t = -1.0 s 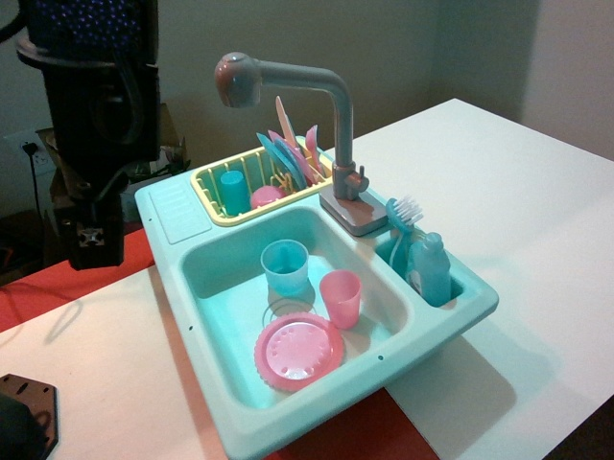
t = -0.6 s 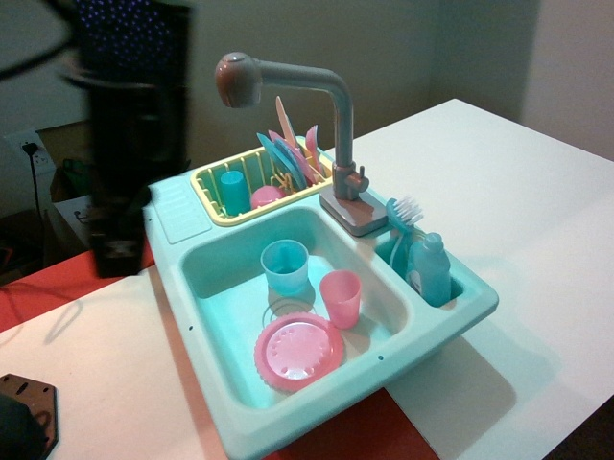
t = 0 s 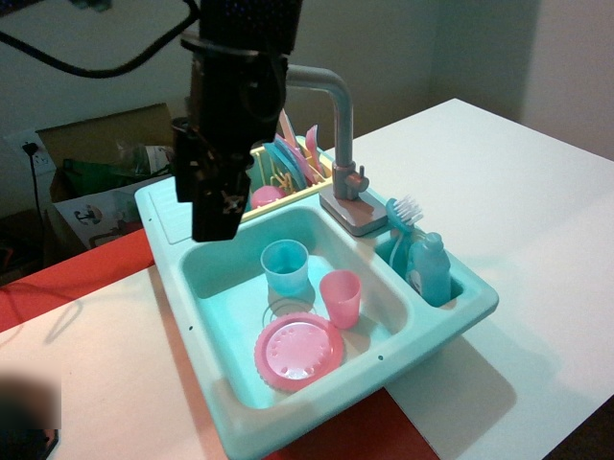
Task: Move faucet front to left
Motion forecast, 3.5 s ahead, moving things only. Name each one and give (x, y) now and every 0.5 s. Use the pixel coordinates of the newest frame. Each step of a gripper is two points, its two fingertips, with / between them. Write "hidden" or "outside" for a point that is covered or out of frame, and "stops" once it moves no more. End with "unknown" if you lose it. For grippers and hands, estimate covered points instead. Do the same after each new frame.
gray toy faucet: (303, 105) (302, 105) (298, 102) (296, 100) stops
black robot gripper: (213, 238)/(190, 200) (215, 211)/(188, 181) (197, 200)/(170, 172) (152, 166)/(117, 146) (107, 132)/(64, 119) (100, 191)/(69, 172) outside outside

